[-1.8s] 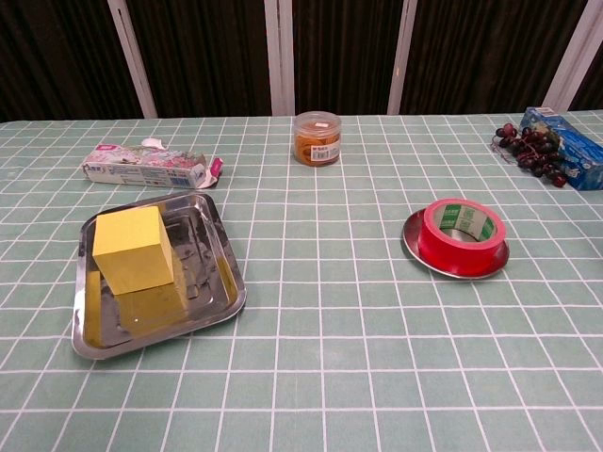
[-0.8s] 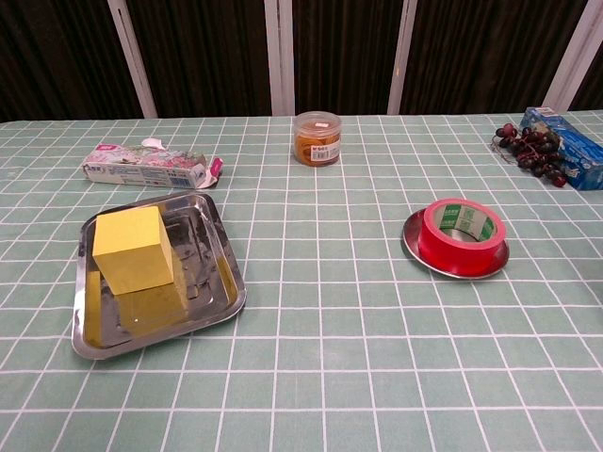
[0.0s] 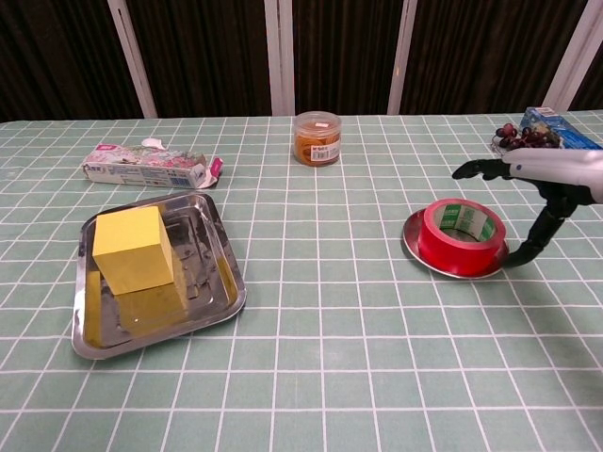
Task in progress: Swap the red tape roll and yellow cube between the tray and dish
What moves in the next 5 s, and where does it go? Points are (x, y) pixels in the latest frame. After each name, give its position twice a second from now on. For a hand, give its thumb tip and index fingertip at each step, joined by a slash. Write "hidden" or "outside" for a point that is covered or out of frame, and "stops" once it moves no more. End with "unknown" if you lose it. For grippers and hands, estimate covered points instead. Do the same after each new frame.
red tape roll: (461, 236) (460, 237) (451, 228) (414, 214) (370, 240) (346, 279) (342, 292) stops
left robot hand: outside outside outside outside outside outside outside (0, 212)/(51, 127) (77, 253)/(139, 176) (109, 281)/(172, 205) (123, 280)/(173, 224)
right robot hand: (499, 265)/(453, 177) (482, 268)/(439, 194) (464, 256)/(430, 192) (427, 244)/(390, 175) (384, 273)/(345, 197) (365, 310)/(320, 220) (448, 272)/(399, 165) outside outside outside outside

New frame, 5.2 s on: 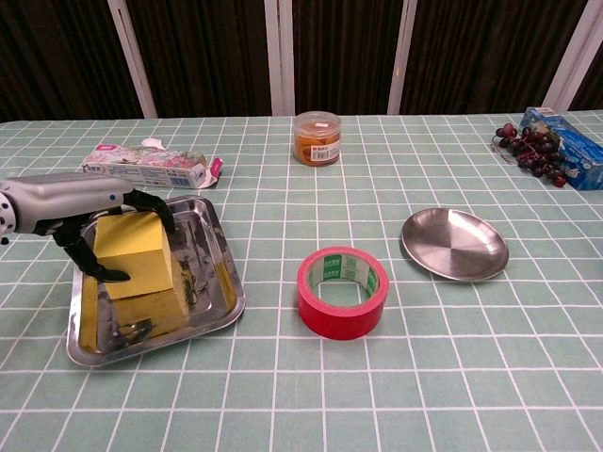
yellow cube: (133, 254) (133, 202) (231, 151) (283, 198) (294, 207) stops
left robot hand: (129, 277)/(172, 232) (130, 222)/(171, 177) (232, 172)/(263, 127) (286, 224)/(314, 182) (310, 213)/(344, 157) (321, 247)/(369, 181) (323, 296)/(380, 229) (324, 324)/(380, 259) (331, 334)/(387, 268) (329, 329)/(386, 263) (332, 332)/(390, 262)

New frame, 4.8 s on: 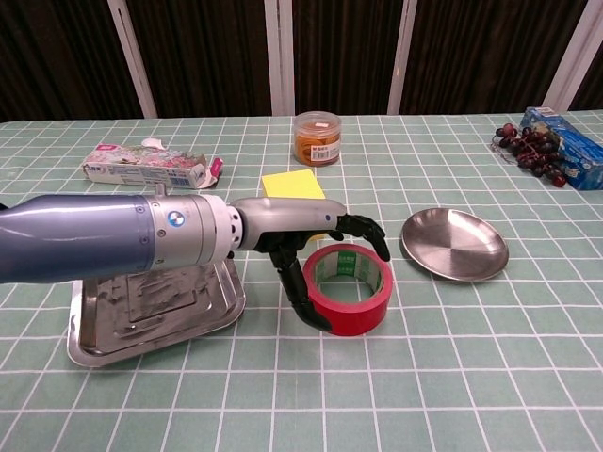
red tape roll: (348, 289) (348, 290) (348, 294) (345, 287) (312, 239) (187, 222) (110, 255) (106, 271) stops
left robot hand: (330, 329)/(387, 260) (336, 337)/(395, 265) (341, 340)/(398, 267) (340, 321)/(391, 255) (305, 269)/(358, 209) (176, 251)/(236, 191) (95, 283)/(159, 224) (66, 229)/(123, 148) outside outside outside
right robot hand: outside outside outside outside outside outside outside outside (531, 237)/(487, 126) (412, 223)/(375, 127) (301, 211)/(276, 132)

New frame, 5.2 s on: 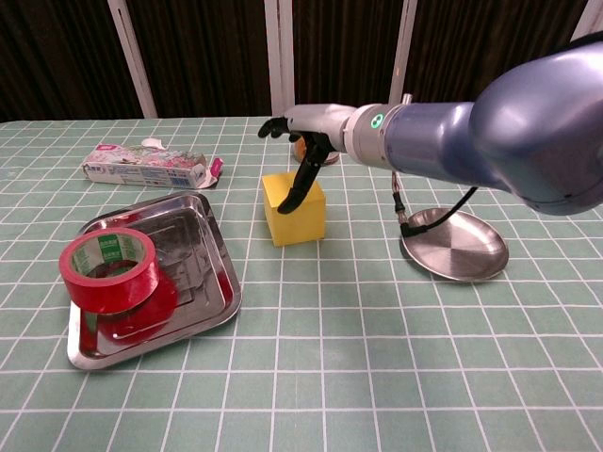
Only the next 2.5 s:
yellow cube: (294, 207) (294, 208) (310, 196) (395, 166) (470, 211) (456, 227)
right robot hand: (280, 210)/(260, 135) (292, 223)/(272, 159) (308, 211)/(299, 159) (394, 182)/(384, 126) (480, 229)/(455, 166) (481, 243)/(448, 171)

